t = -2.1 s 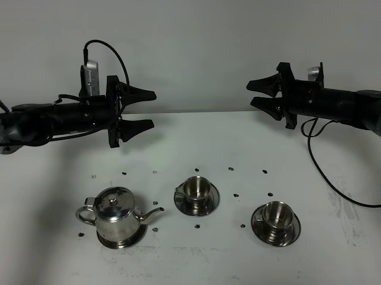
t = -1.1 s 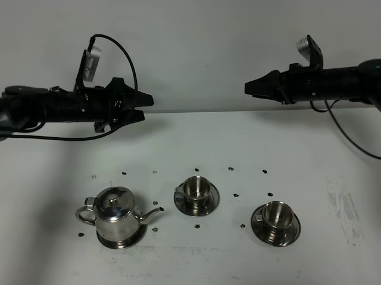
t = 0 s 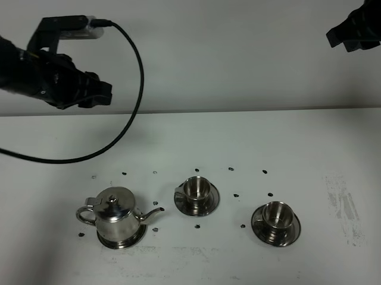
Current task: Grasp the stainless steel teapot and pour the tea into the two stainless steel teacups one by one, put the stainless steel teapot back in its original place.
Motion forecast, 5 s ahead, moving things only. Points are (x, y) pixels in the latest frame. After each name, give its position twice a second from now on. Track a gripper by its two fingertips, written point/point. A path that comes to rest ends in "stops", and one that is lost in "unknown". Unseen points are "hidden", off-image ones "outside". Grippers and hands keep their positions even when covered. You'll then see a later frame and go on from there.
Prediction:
left gripper: (111, 90)/(110, 100) (86, 91)/(85, 105) (60, 91)/(59, 109) (60, 97)/(59, 115) (61, 104)/(58, 122) (61, 105)/(59, 123) (63, 111)/(59, 129) (60, 140)/(54, 157) (33, 176)/(26, 194) (25, 201)/(15, 219) (34, 206)/(20, 225)

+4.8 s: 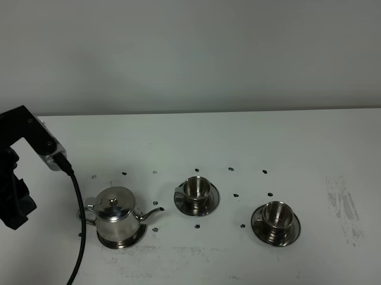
stainless steel teapot: (117, 216) (117, 216) (117, 216) (117, 216) (117, 216) (117, 216) (117, 216) (118, 215) (120, 214) (122, 214) (124, 211)
left gripper: (33, 208)/(21, 225) (35, 204)/(18, 225) (47, 206)/(29, 224) (64, 209)/(43, 227) (77, 211)/(54, 229) (83, 210)/(59, 230) (89, 212)/(65, 232) (93, 214)/(67, 234) (94, 214)/(68, 234) (96, 217)/(73, 237) (93, 217)/(83, 226)

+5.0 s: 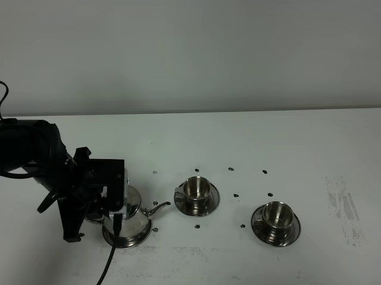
stainless steel teapot: (124, 212) (123, 202) (133, 179) (137, 166) (144, 161) (148, 154) (149, 150) (153, 152) (154, 151) (156, 149) (157, 147)
left gripper: (93, 218)/(83, 227) (89, 209)/(84, 215) (102, 182)/(99, 186) (110, 165)/(107, 169) (119, 155)/(116, 159) (125, 143)/(122, 148) (127, 136)/(124, 140) (132, 136)/(129, 140) (135, 134)/(132, 138) (137, 131)/(134, 136) (138, 130)/(135, 134)

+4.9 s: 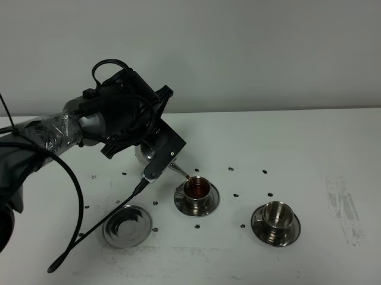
stainless steel teapot: (157, 148) (157, 146) (158, 145) (157, 150) (154, 156) (152, 150) (152, 146) (152, 157) (152, 164) (167, 155) (190, 141)
left gripper: (138, 130)/(135, 134) (139, 128)/(136, 132) (141, 126)/(138, 131) (137, 133)/(134, 137) (132, 142)/(129, 146) (127, 147)/(124, 151) (128, 153)/(125, 157) (131, 167)/(128, 172) (133, 174)/(130, 179) (146, 162)/(143, 167) (166, 144)/(163, 148)

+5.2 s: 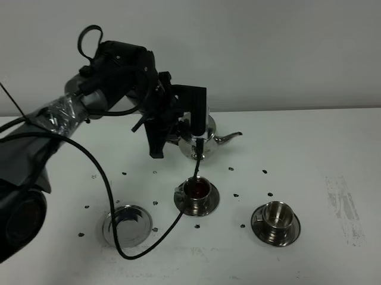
stainless steel teapot: (198, 136) (226, 142) (230, 144) (236, 151) (241, 157) (246, 159) (250, 160) (252, 162) (253, 163) (254, 161) (255, 160)
left gripper: (173, 138)/(170, 142) (202, 134)/(199, 138) (210, 128)/(207, 132) (219, 133)/(216, 137) (226, 136)/(223, 140) (233, 137)/(230, 140) (239, 136)/(236, 140) (241, 139)/(238, 142) (243, 139)/(240, 143) (245, 138)/(241, 141) (247, 136)/(243, 139)

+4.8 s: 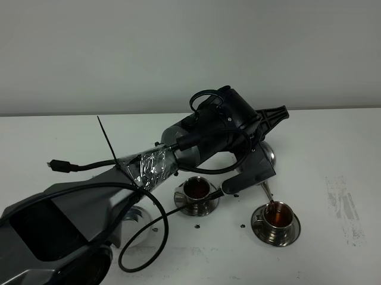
stainless steel teapot: (254, 160) (256, 159) (258, 159) (260, 159) (262, 160) (261, 159) (259, 159) (255, 160) (254, 171) (255, 201) (263, 226)
left gripper: (246, 137)/(242, 140) (248, 135)/(245, 138) (251, 134)/(248, 137) (255, 135)/(251, 138) (257, 135)/(253, 138) (254, 135)/(251, 138) (250, 136)/(246, 139) (242, 139)/(239, 143) (235, 152)/(232, 157) (227, 187)/(223, 192) (231, 218)/(228, 223)

